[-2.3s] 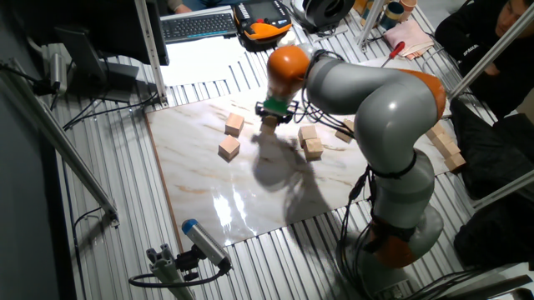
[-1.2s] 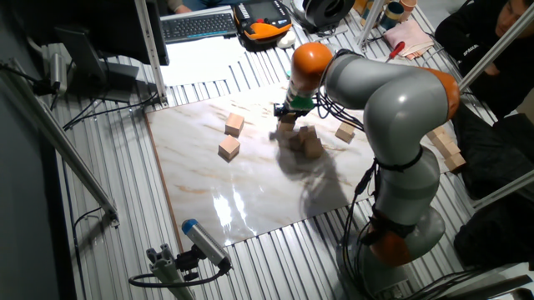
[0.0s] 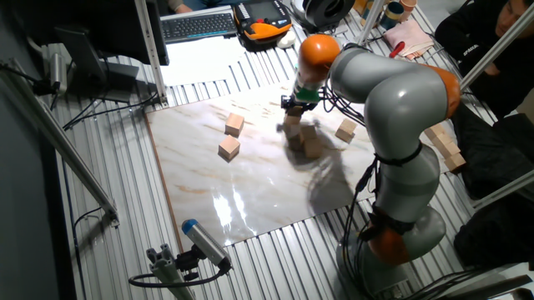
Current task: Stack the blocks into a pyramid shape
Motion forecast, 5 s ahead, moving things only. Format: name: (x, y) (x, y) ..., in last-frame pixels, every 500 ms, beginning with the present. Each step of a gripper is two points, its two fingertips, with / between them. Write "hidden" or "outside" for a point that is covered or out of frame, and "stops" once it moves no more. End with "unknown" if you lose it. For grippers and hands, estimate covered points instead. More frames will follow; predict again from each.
wooden cube: (293, 118) (299, 118) (301, 122) stops
gripper: (288, 110)/(301, 111) (293, 112)/(305, 111) (294, 116)/(306, 114) (295, 117)/(308, 115) (294, 120)/(307, 118) stops

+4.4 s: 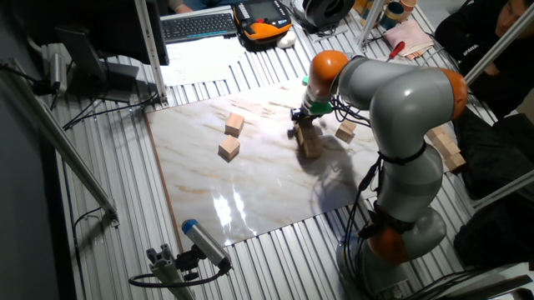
gripper: (295, 121)/(308, 120) (295, 121)/(308, 120) (296, 121)/(308, 120) (295, 121)/(310, 120) (296, 116)/(312, 115) (295, 110)/(306, 110) (294, 110)/(297, 110) (295, 111)/(295, 111) (295, 111)/(295, 111) (295, 111)/(295, 111) (288, 109)/(290, 109)

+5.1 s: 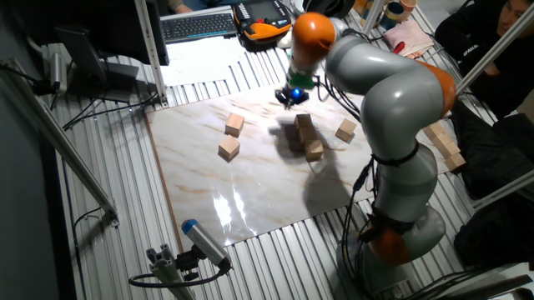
gripper: (285, 107)/(287, 107) (269, 101)/(276, 102) (257, 105)/(264, 107) (244, 110)/(251, 113) (239, 110)/(250, 114) (236, 110)/(249, 114) (230, 111)/(243, 115) (227, 110)/(244, 116) (227, 112)/(243, 117) (227, 114)/(243, 120) (226, 117)/(242, 123)

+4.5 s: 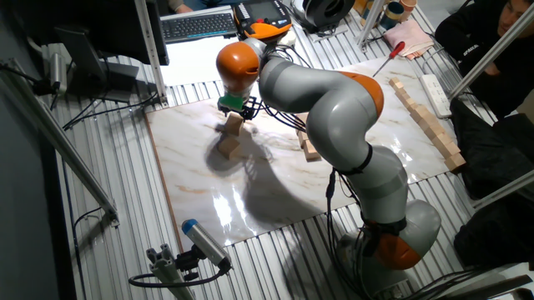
wooden cube: (234, 125) (236, 124) (238, 122) (239, 121) (251, 116) (260, 116) (264, 117) (266, 117) (269, 117) (279, 120) (290, 124)
gripper: (227, 114)/(243, 120) (226, 117)/(242, 123) (229, 119)/(242, 122) (233, 115)/(247, 117) (244, 110)/(258, 110) (255, 114)/(268, 112) (254, 113)/(269, 113) (255, 112)/(269, 113) (260, 113)/(274, 113) (276, 115)/(290, 114) (289, 120)/(302, 118)

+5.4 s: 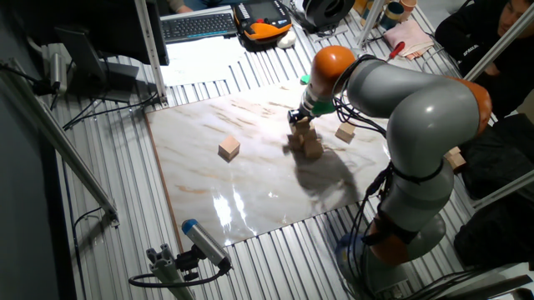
wooden cube: (300, 127) (300, 126) (304, 125) (308, 128) (311, 132) (312, 133) stops
gripper: (292, 123)/(306, 120) (292, 122)/(306, 121) (295, 122)/(309, 121) (303, 124)/(317, 123) (303, 129)/(317, 127) stops

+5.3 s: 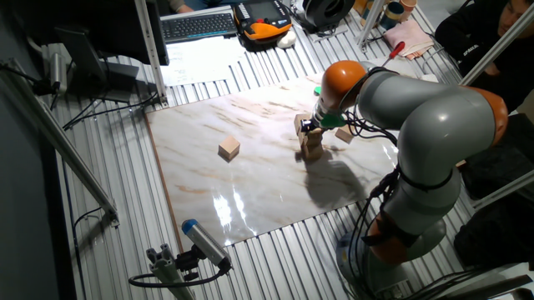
gripper: (305, 132)/(319, 132) (304, 132)/(320, 132) (305, 128)/(322, 127) (303, 121)/(313, 122) (296, 124)/(298, 124) (294, 126)/(294, 126) (294, 126)/(294, 126) (293, 126)/(293, 126) (279, 119)/(279, 119) (266, 121)/(266, 121) (251, 129)/(253, 129)

